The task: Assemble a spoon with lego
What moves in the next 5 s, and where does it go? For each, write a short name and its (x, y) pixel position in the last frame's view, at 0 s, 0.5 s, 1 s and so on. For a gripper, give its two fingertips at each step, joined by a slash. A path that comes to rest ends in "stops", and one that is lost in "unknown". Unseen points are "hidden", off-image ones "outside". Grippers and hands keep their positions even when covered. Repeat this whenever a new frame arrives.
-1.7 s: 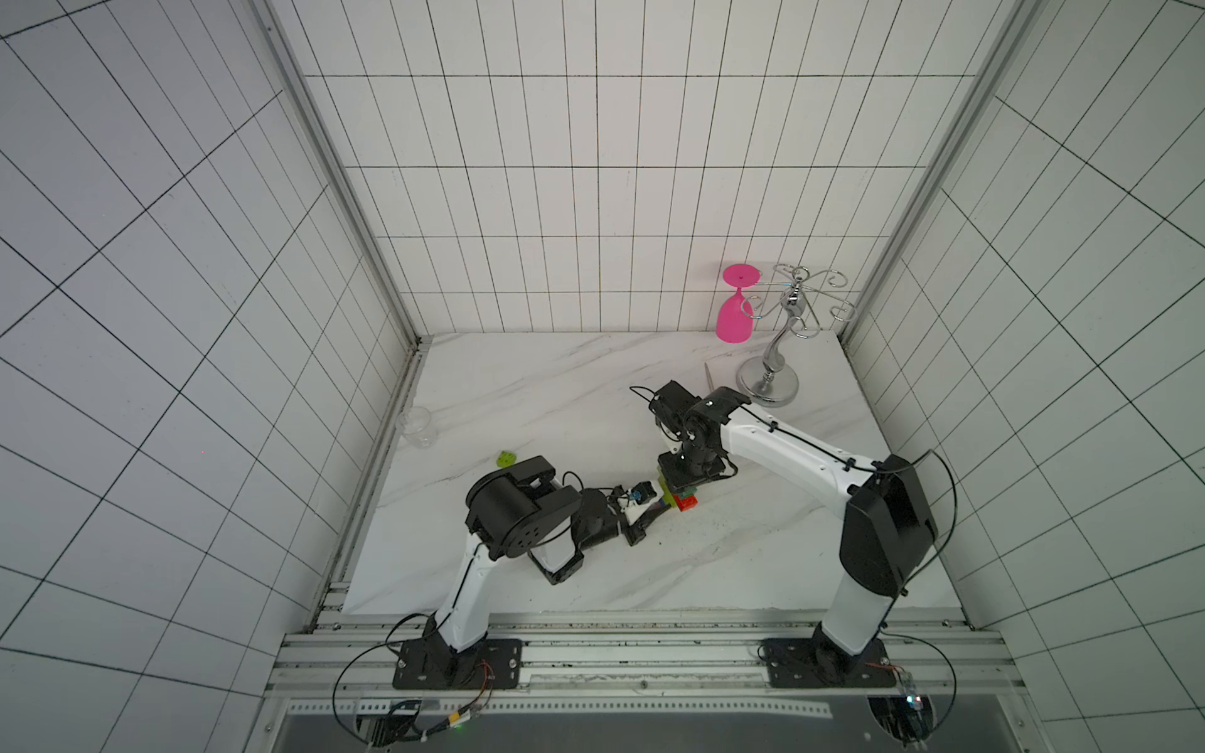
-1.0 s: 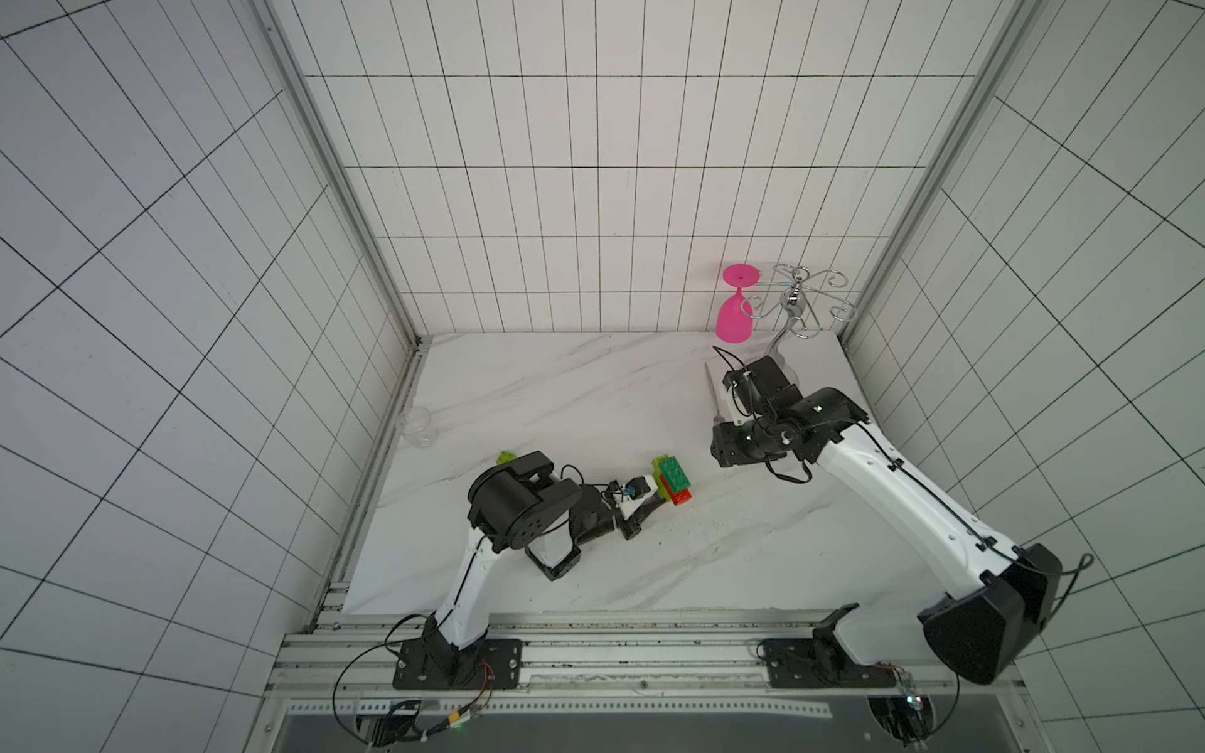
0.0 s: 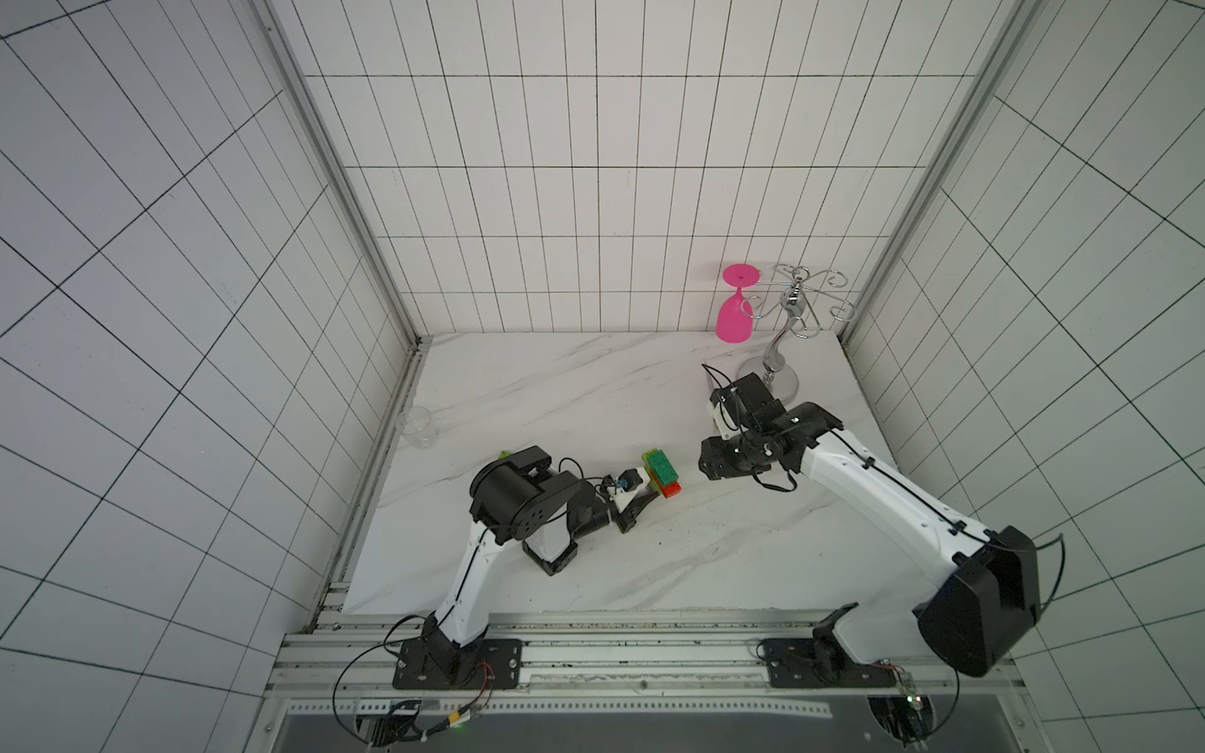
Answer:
robot's left gripper: (651, 480)/(658, 492) (638, 468)/(663, 505) (609, 472)/(640, 506) (484, 431)/(516, 420) (486, 469)/(518, 459) (502, 459)/(523, 456) (499, 460)/(524, 458) (511, 455)/(529, 456) (512, 455)/(534, 459) (512, 454)/(540, 466) (520, 439)/(536, 457)

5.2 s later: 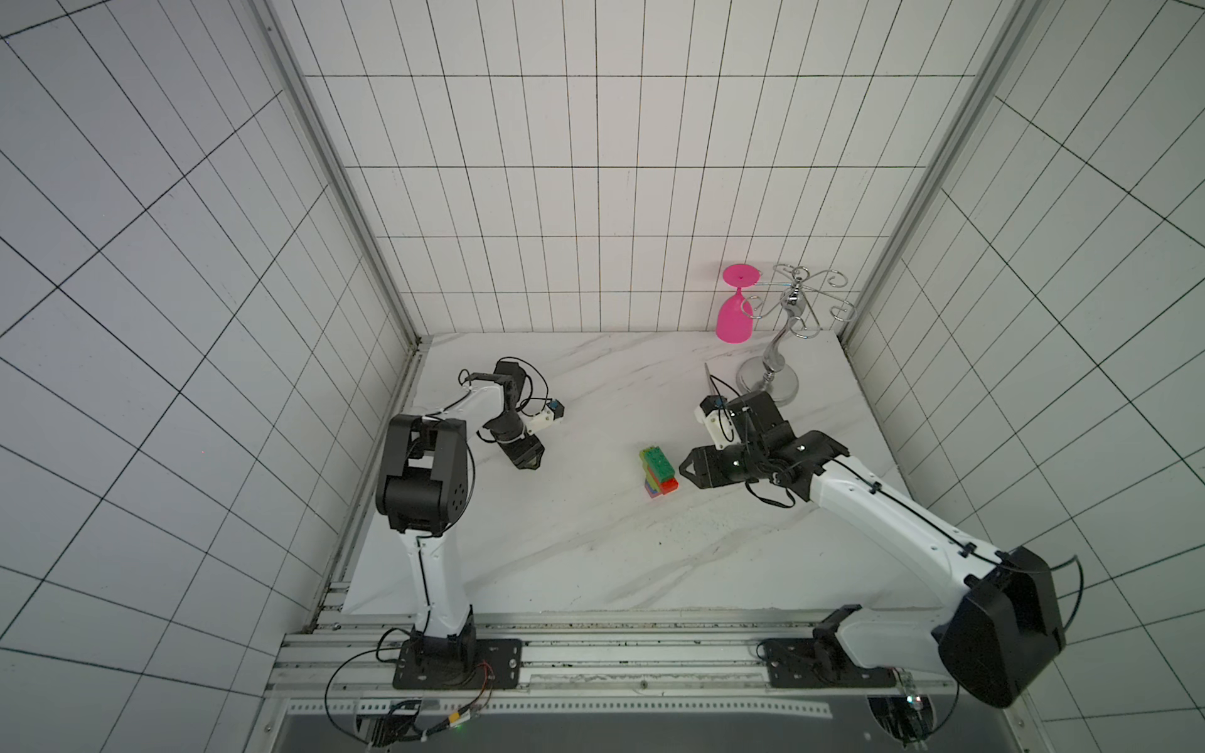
multicolored lego assembly: (657, 473) (657, 473) (657, 473) (657, 473) (657, 473) (657, 473) (651, 473) (643, 474) (631, 479) stops
small lime green lego brick: hidden hidden hidden hidden hidden (623, 414) (622, 429) (620, 444) (613, 459) stops
robot's left gripper: (524, 451)/(537, 468) (527, 454)/(533, 462) (590, 419)/(595, 431) (655, 442)/(653, 457) (630, 412)/(632, 428) (620, 405)/(624, 420) (620, 406)/(624, 421) (615, 435)/(616, 451) (610, 454)/(610, 469) (611, 459)/(611, 474) (620, 458)/(620, 473)
robot's right gripper: (680, 471)/(700, 467) (680, 471)/(700, 468) (694, 460)/(716, 457) (700, 467)/(722, 467) (667, 487)/(692, 475) (656, 491)/(681, 477) (655, 481)/(671, 472) (642, 479)/(651, 468) (640, 483)/(642, 468) (643, 483)/(645, 459) (655, 481)/(662, 459)

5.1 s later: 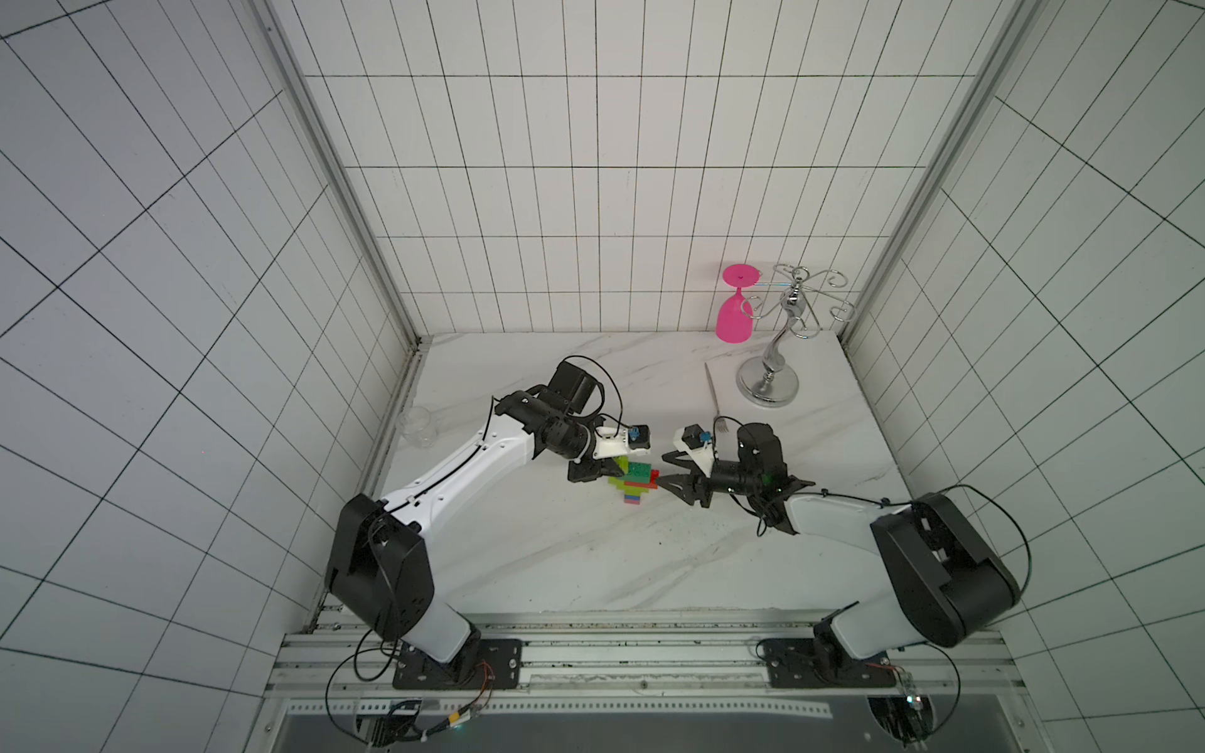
robot's right gripper: (654, 480)/(663, 459) (651, 487)/(658, 465) (645, 486)/(648, 468) (643, 486)/(645, 472) (642, 487)/(644, 472) (643, 487)/(645, 473) (649, 485)/(650, 471) (651, 486)/(661, 450) (726, 408)/(752, 411) (674, 451)/(685, 464) (686, 447)/(699, 458)

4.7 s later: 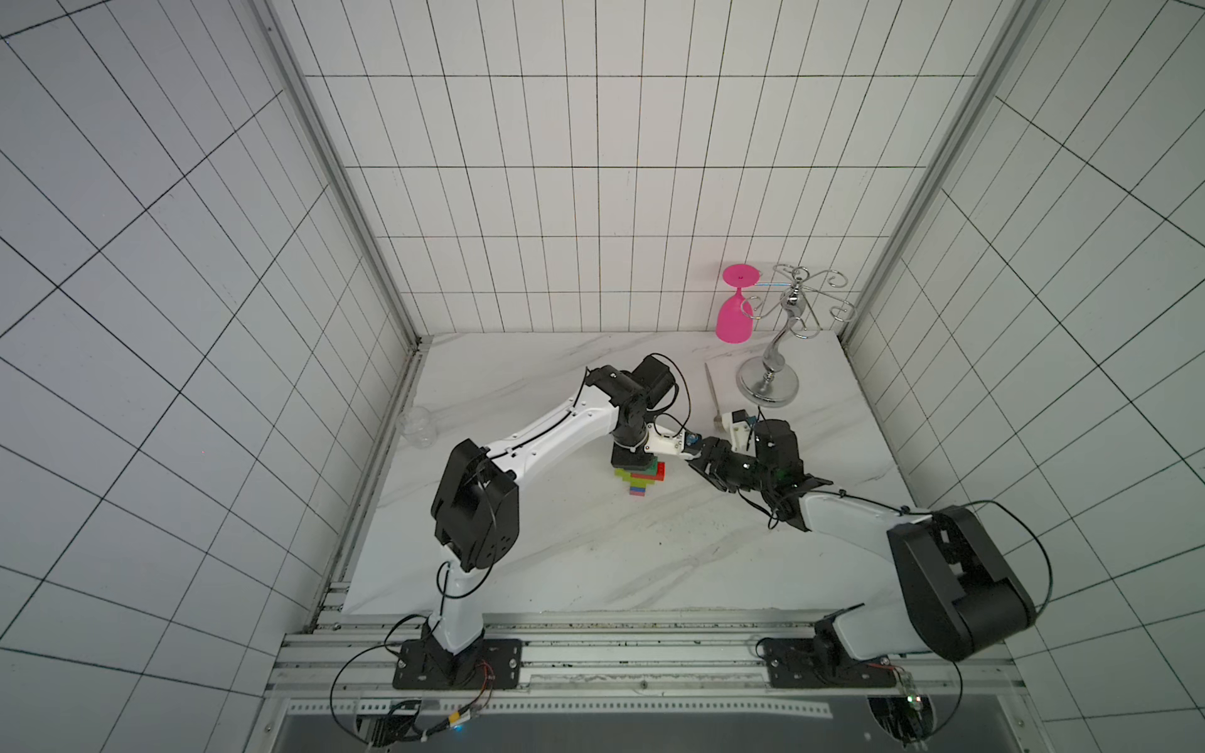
robot's left gripper: (642, 460)/(641, 473) (642, 459)/(639, 478) (637, 452)/(636, 487) (632, 417)/(637, 462) (585, 432)/(615, 471) (555, 441)/(593, 469) (553, 460)/(590, 492) (531, 473)/(570, 512) (521, 480)/(561, 521) stops
robot's right gripper: (678, 450)/(689, 462) (690, 448)/(705, 459) (694, 449)/(711, 461) (696, 450)/(714, 458) (677, 455)/(697, 439) (654, 476)/(663, 449) (642, 469)/(646, 447) (637, 456)/(639, 444) (631, 469)/(634, 466) stops

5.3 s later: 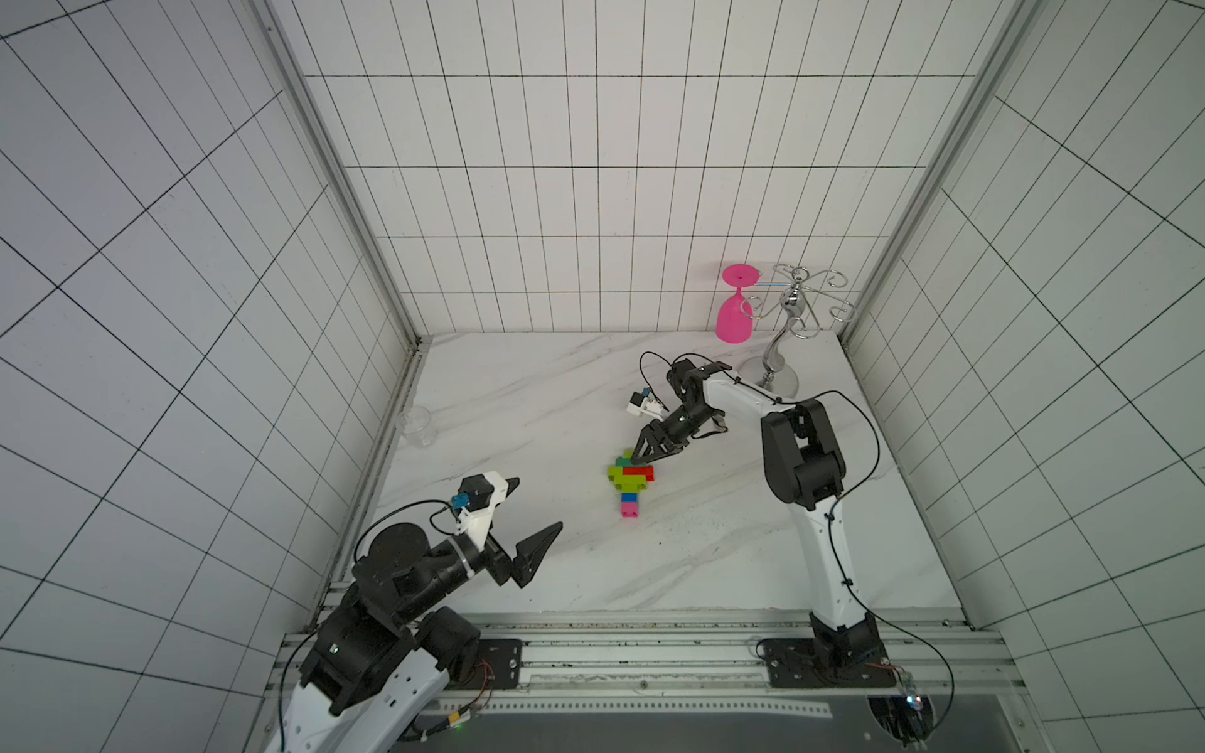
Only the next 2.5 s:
robot's left gripper: (520, 481)/(561, 523) (519, 482)/(560, 523) (511, 474)/(556, 507) (501, 411)/(553, 417) (442, 450)/(488, 440) (448, 427)/(493, 417)
robot's right gripper: (632, 462)/(643, 461) (639, 452)/(658, 445) (726, 450)/(771, 435) (798, 442)/(845, 456) (773, 420)/(818, 425) (768, 429)/(813, 433)

